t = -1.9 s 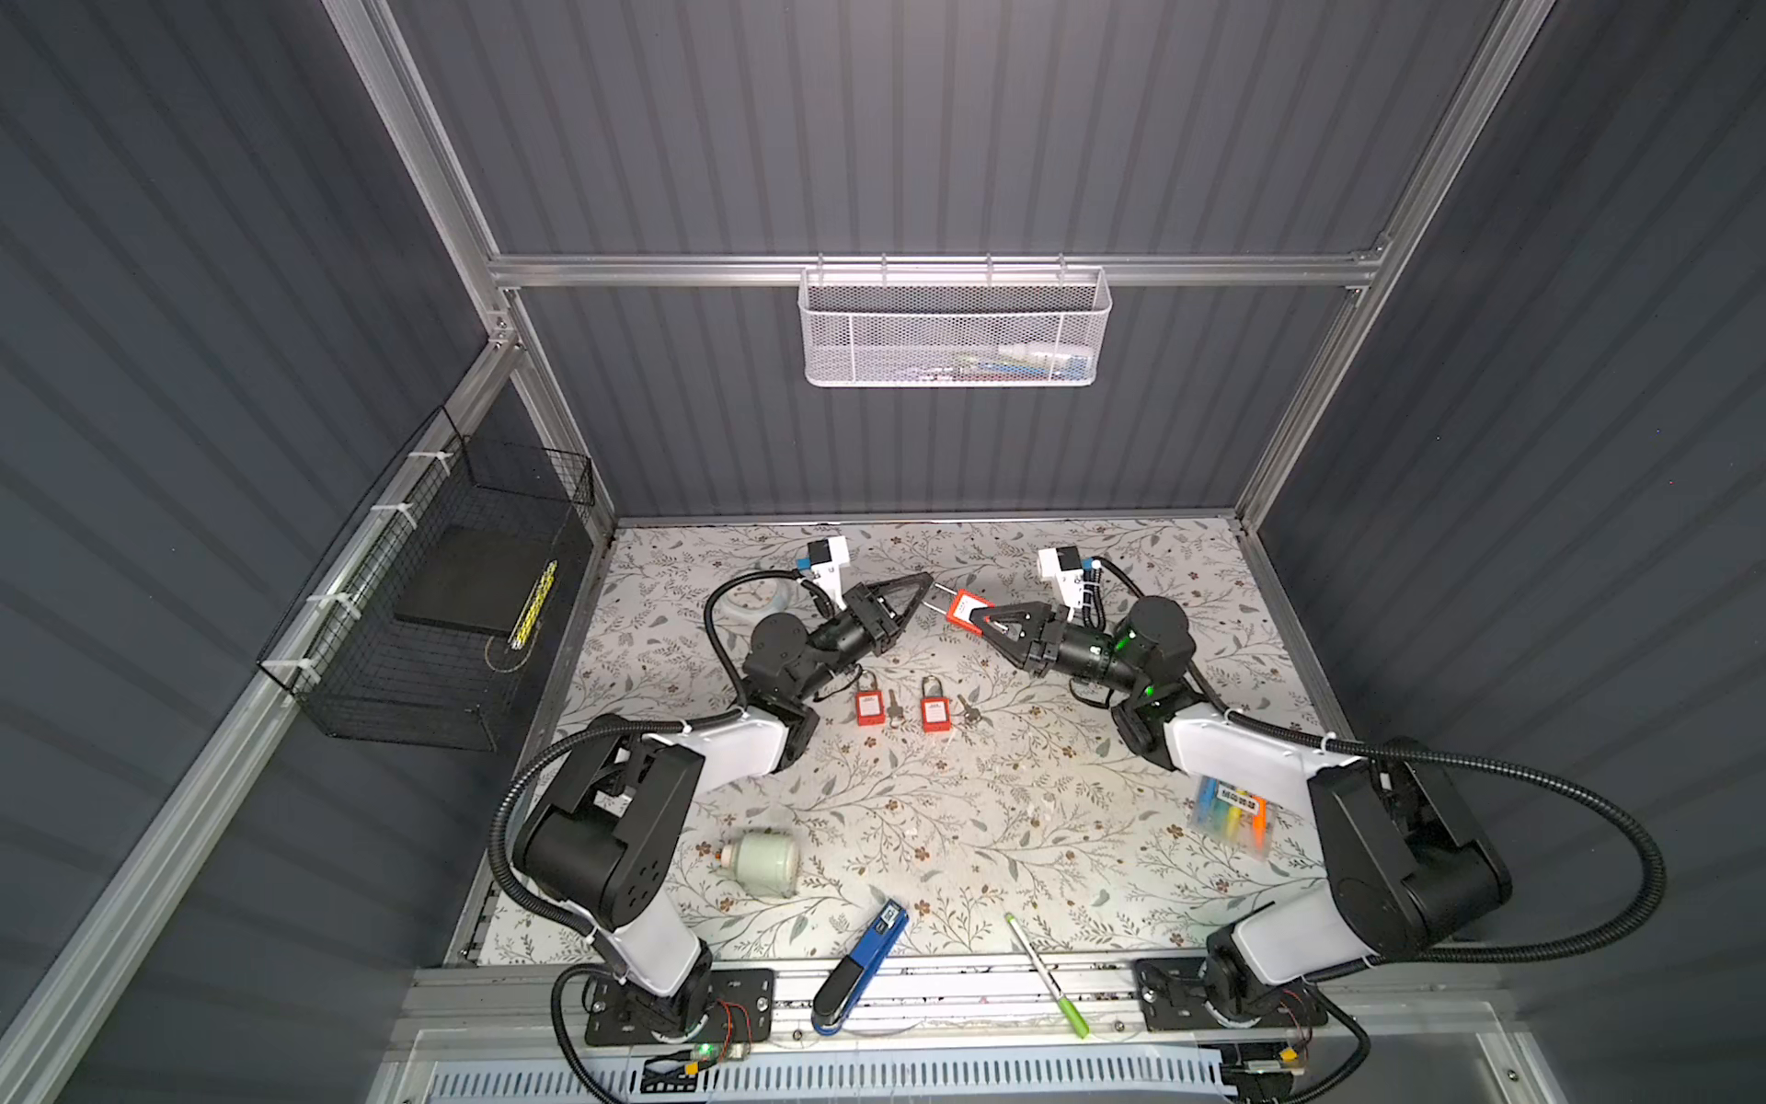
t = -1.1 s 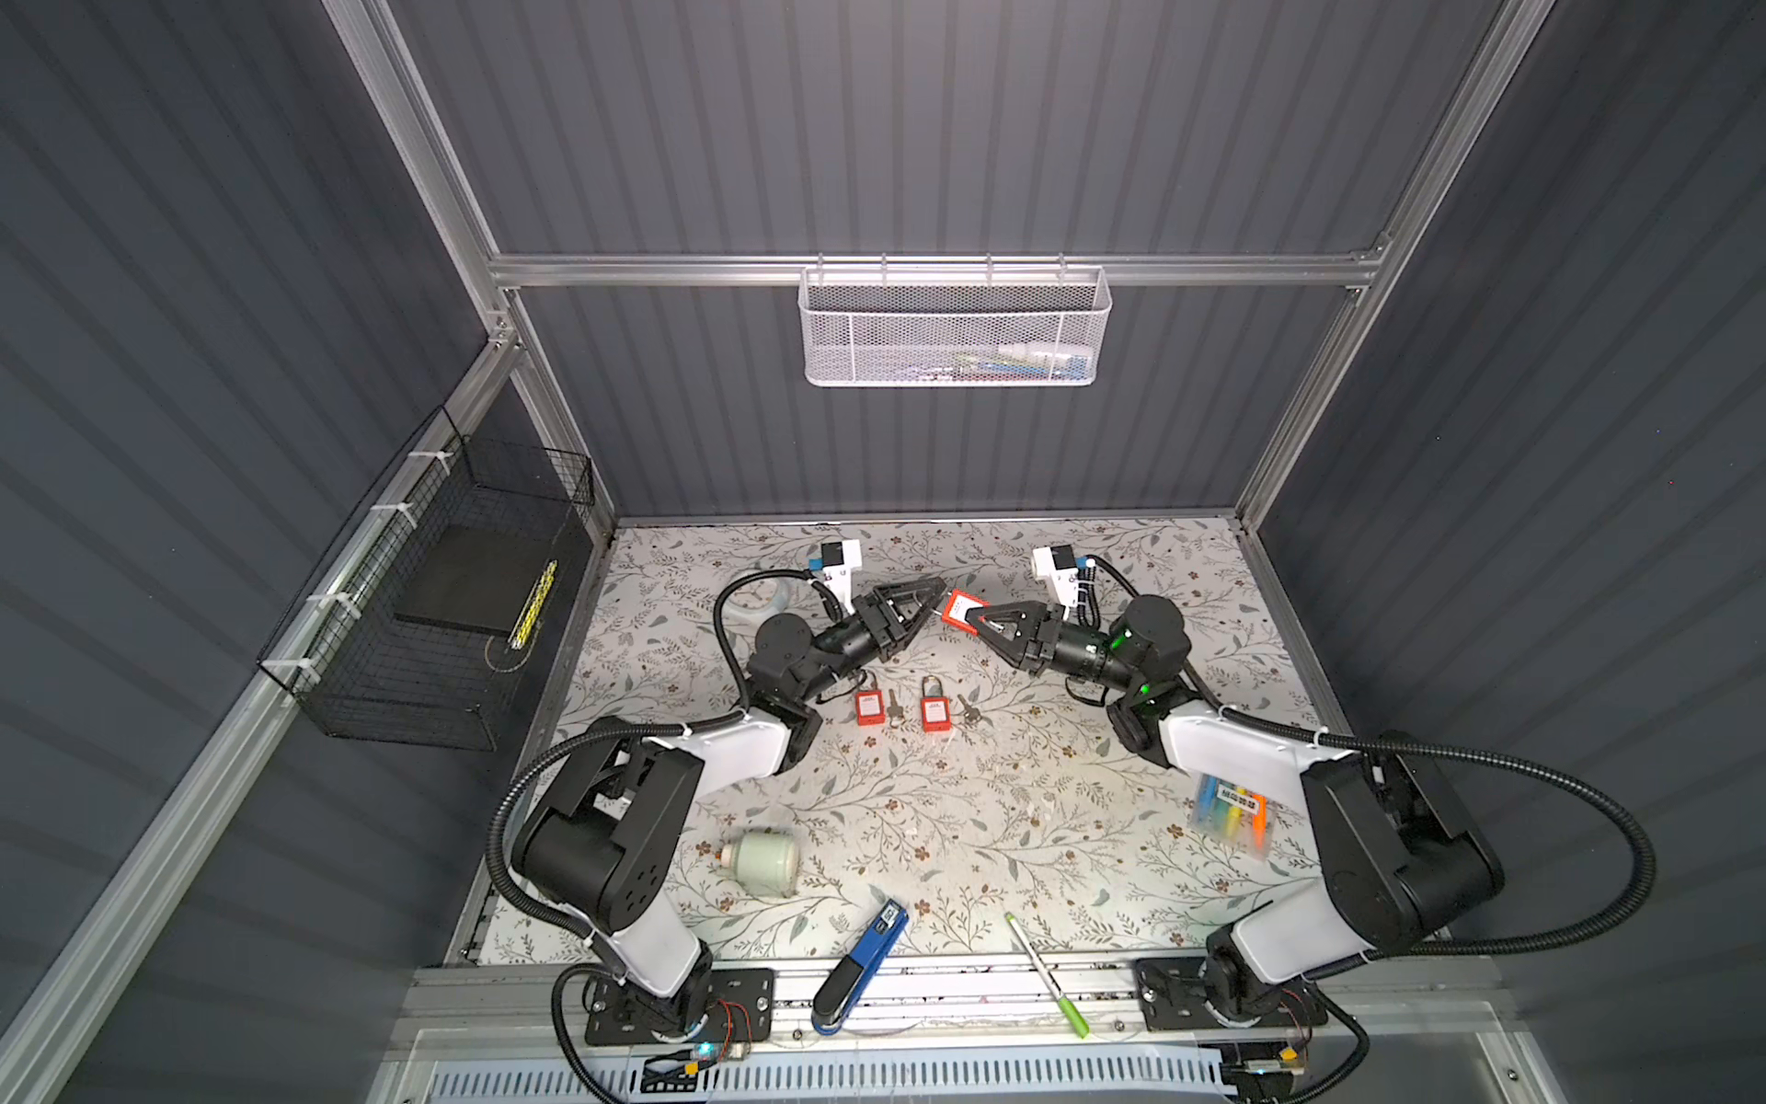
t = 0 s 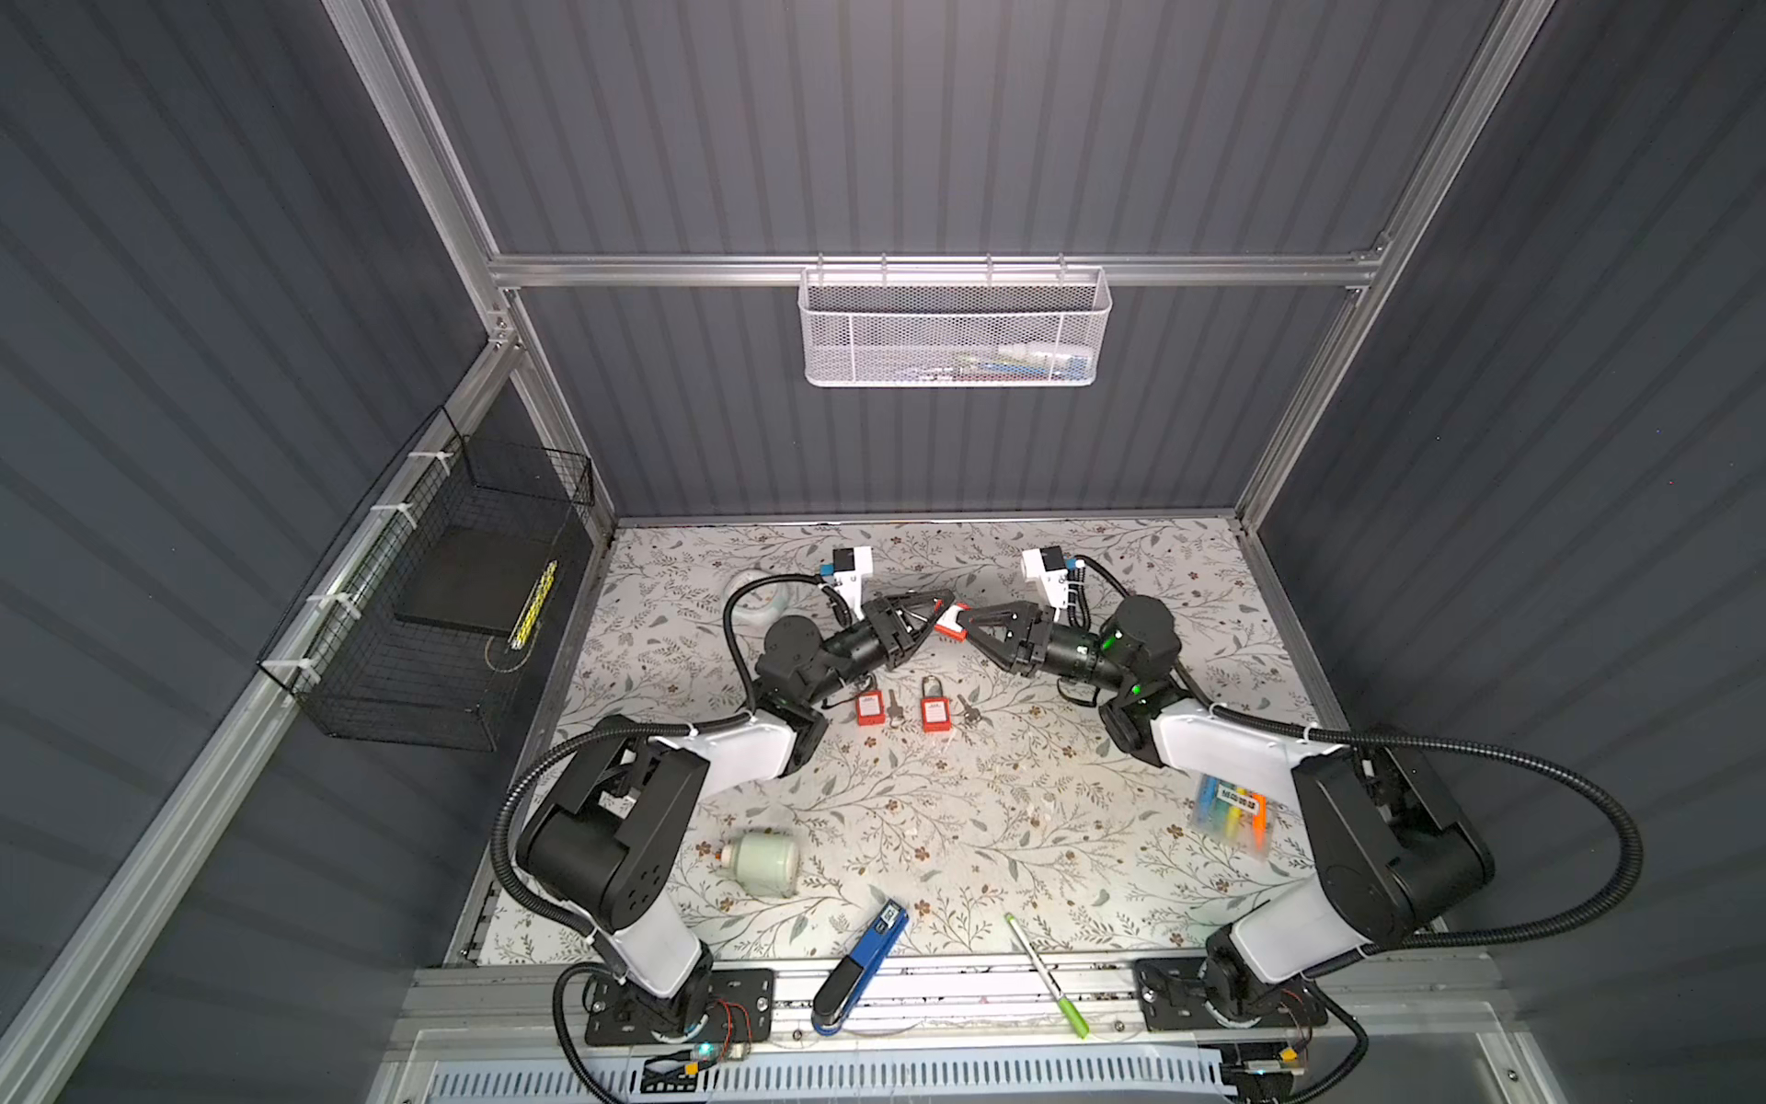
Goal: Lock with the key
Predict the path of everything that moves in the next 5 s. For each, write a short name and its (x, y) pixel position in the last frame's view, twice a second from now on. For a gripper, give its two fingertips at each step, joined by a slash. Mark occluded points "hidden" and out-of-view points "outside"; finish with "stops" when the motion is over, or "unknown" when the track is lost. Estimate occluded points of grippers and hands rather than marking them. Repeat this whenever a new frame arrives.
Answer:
red padlock: (949, 618) (952, 618) (952, 620) (952, 621) (952, 621) (952, 621) (952, 621) (949, 619) (944, 615) (943, 615) (999, 651)
small silver key: hidden (982, 632) (982, 634) (982, 635) (982, 635) (982, 635) (982, 633) (991, 640) (1006, 654) (1030, 662) (1064, 667)
robot's left gripper: (951, 601)/(952, 597) (951, 601)/(952, 597) (951, 606)/(953, 601) (951, 605)/(953, 601) (951, 605)/(953, 601) (951, 605)/(953, 601) (951, 605)/(953, 601) (951, 603)/(952, 598) (962, 613)/(962, 609) (943, 596)/(944, 592) (992, 631)/(999, 627)
robot's right gripper: (958, 618)/(957, 626) (980, 619)/(979, 629) (971, 646)/(975, 655) (979, 680)/(995, 685) (1001, 651)/(1015, 656) (994, 618)/(997, 624) (979, 624)/(981, 628) (980, 626)/(981, 627) (1002, 646)/(1003, 647) (1032, 664)/(1033, 665) (1069, 665)/(1070, 666)

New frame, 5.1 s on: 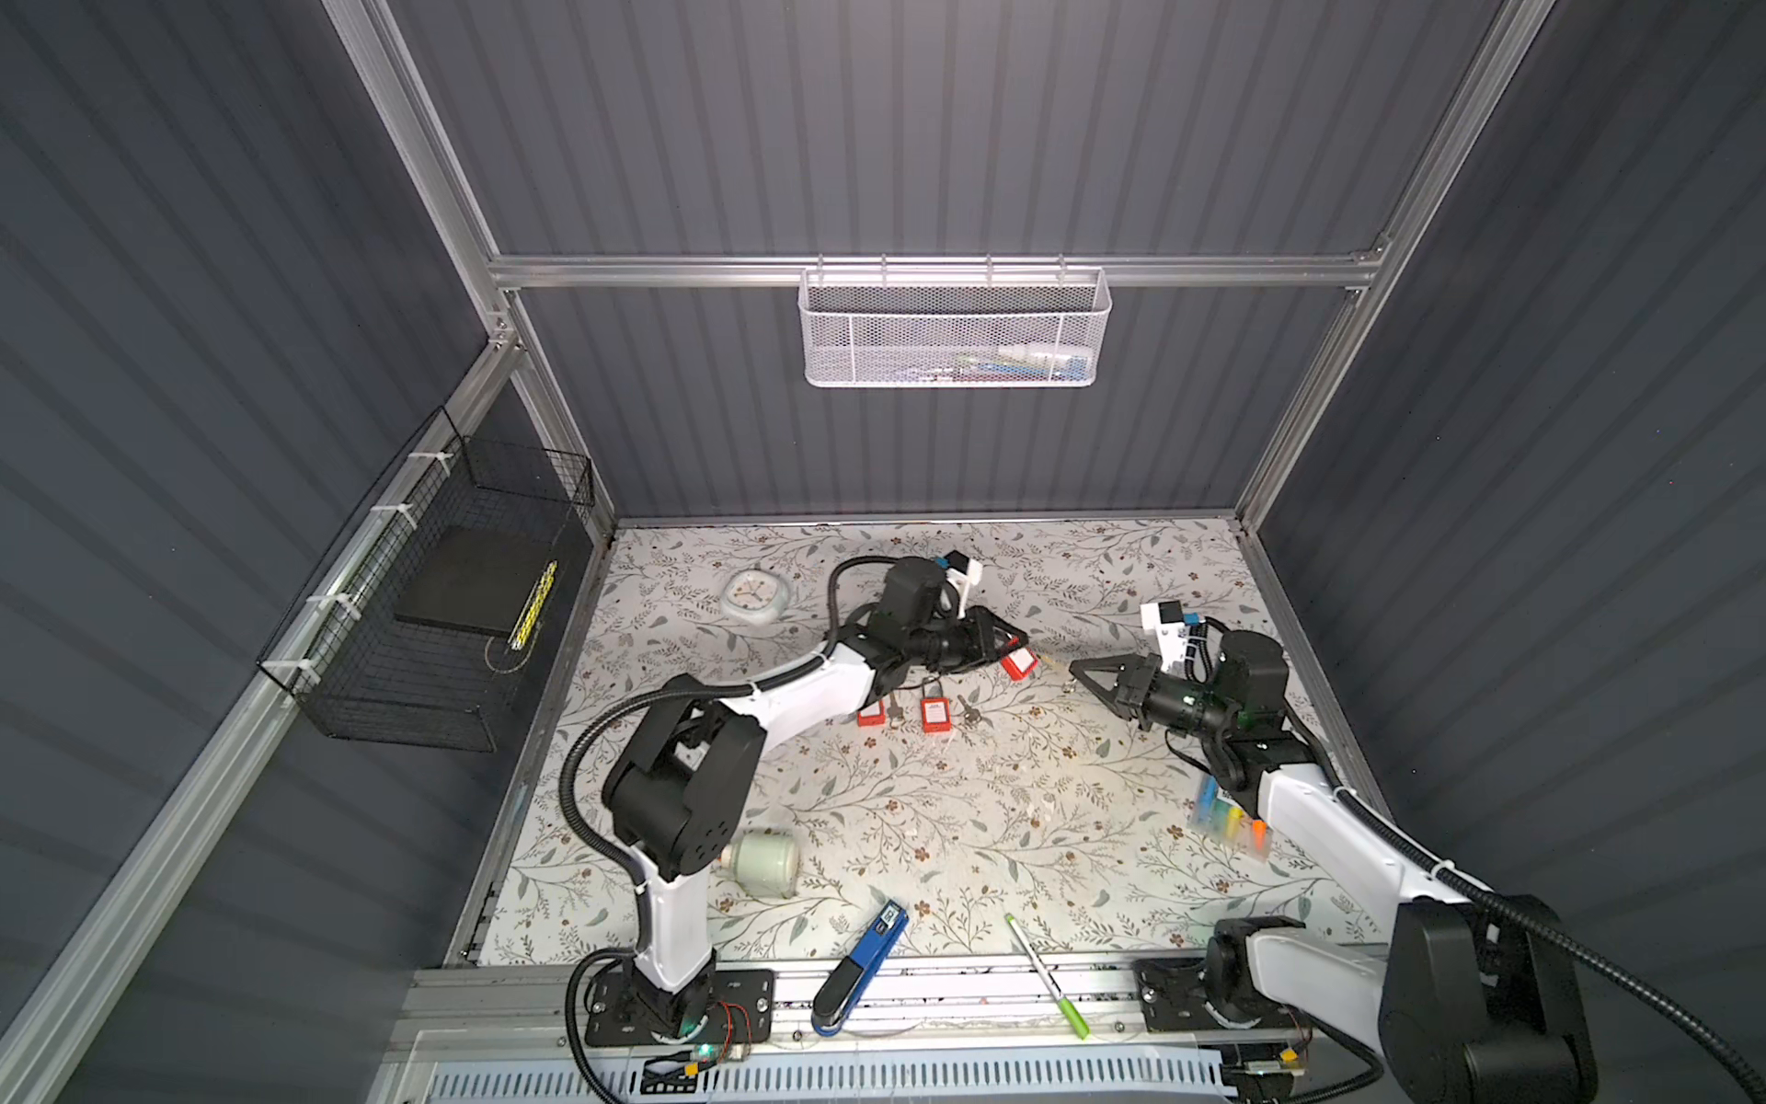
red padlock: (1013, 660) (1013, 716) stops
small silver key: (1071, 668) (1089, 671) (1090, 673) (1090, 676) (1090, 681) (1097, 706) (1074, 714) (1058, 707) (1047, 706) stops
robot's left gripper: (1016, 642)/(1025, 639) (1018, 709)/(1029, 708) (1019, 703)/(1030, 703) (1010, 702)/(1031, 703) (997, 690)/(1030, 690) (987, 667)/(1022, 667) (958, 649)/(996, 649) (938, 649)/(976, 648) (933, 651)/(972, 650) (888, 650)/(949, 648) (772, 636)/(844, 644)
robot's right gripper: (1073, 666)/(1073, 667) (1093, 669)/(1094, 670) (1094, 672)/(1094, 673) (1093, 675)/(1093, 676) (1093, 679)/(1094, 680) (1101, 705)/(1102, 707) (1081, 717)/(1082, 719) (1061, 701)/(1062, 703) (1053, 699)/(1059, 711) (1066, 671)/(1101, 711) (1129, 645)/(1194, 670)

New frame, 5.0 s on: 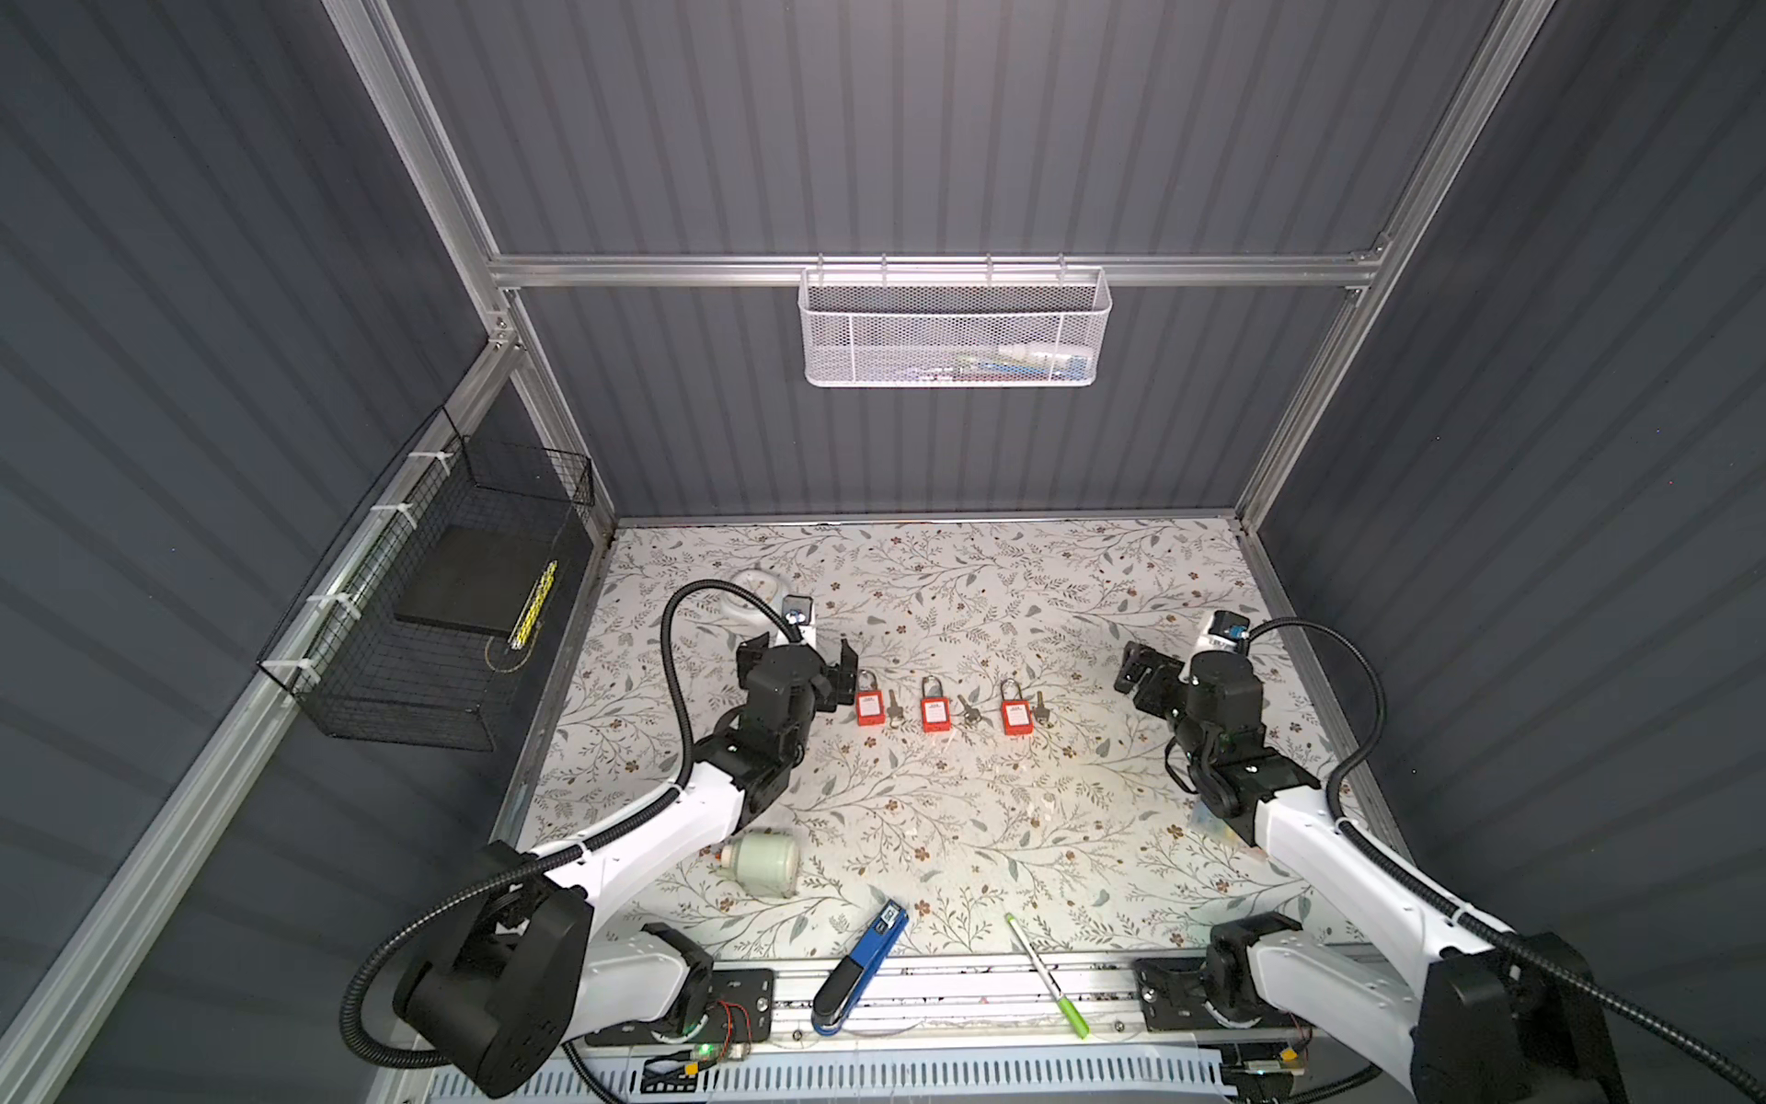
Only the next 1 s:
robot's left gripper: (772, 636)/(844, 644) (678, 683)/(748, 676) (689, 689)/(755, 686)
robot's right gripper: (1129, 645)/(1194, 670) (1170, 664)/(1243, 684) (1163, 659)/(1233, 674)

